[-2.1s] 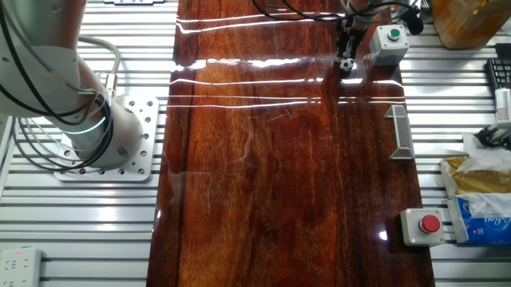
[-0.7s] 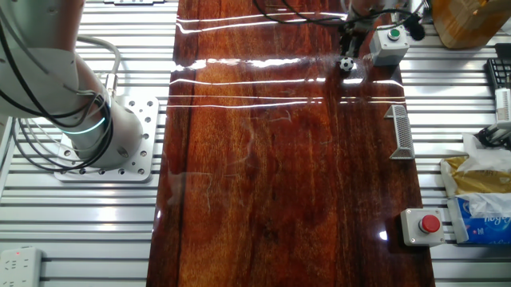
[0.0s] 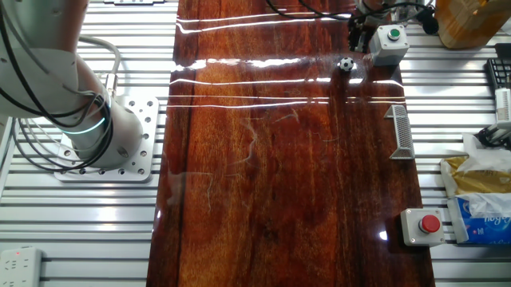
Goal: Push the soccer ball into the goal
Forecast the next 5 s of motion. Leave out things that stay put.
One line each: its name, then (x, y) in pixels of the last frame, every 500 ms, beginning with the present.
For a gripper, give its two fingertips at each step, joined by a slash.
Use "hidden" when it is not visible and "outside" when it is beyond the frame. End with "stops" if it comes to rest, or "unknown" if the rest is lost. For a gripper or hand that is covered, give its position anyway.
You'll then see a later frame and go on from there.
small soccer ball: (347, 65) (347, 65) (347, 65) (347, 67) (348, 69) (348, 72) (347, 76) (350, 83) (354, 90) (361, 92) (368, 93)
gripper: (351, 52)/(351, 52) (348, 55)/(348, 55) (348, 57)/(348, 57) (348, 63)/(348, 63) (346, 65)/(346, 65) (349, 67)/(349, 67) (349, 71)/(349, 71) (350, 78)/(350, 78) (351, 86)/(351, 86) (353, 90)/(353, 90) (350, 92)/(350, 92)

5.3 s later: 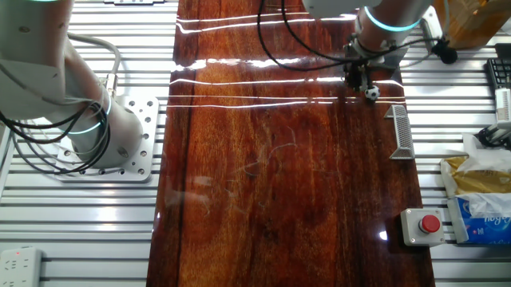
small soccer ball: (372, 93) (372, 93) (373, 93) (372, 95) (371, 98) (371, 104) (374, 117) (376, 126) (377, 121) (378, 117) (378, 117)
gripper: (348, 88)/(348, 88) (361, 83)/(361, 83) (373, 84)/(373, 84) (374, 89)/(374, 89) (373, 92)/(373, 92) (371, 97)/(371, 97) (370, 100)/(370, 100) (366, 103)/(366, 103) (361, 114)/(361, 114) (357, 117)/(357, 117) (356, 117)/(356, 117)

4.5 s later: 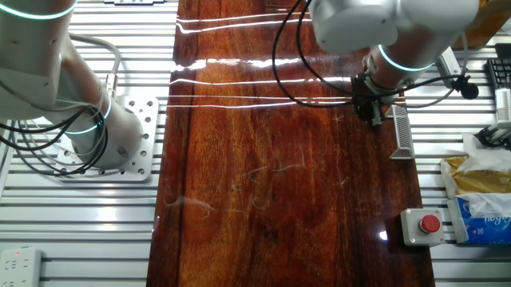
small soccer ball: (378, 117) (378, 117) (385, 117) (395, 122) stops
gripper: (357, 117)/(357, 117) (356, 117)/(356, 117) (364, 117)/(364, 117) (368, 119)/(368, 119) (363, 120)/(363, 120) (360, 120)/(360, 120) (359, 118)/(359, 118) (348, 105)/(348, 105) (341, 88)/(341, 88) (326, 72)/(326, 72) (326, 71)/(326, 71)

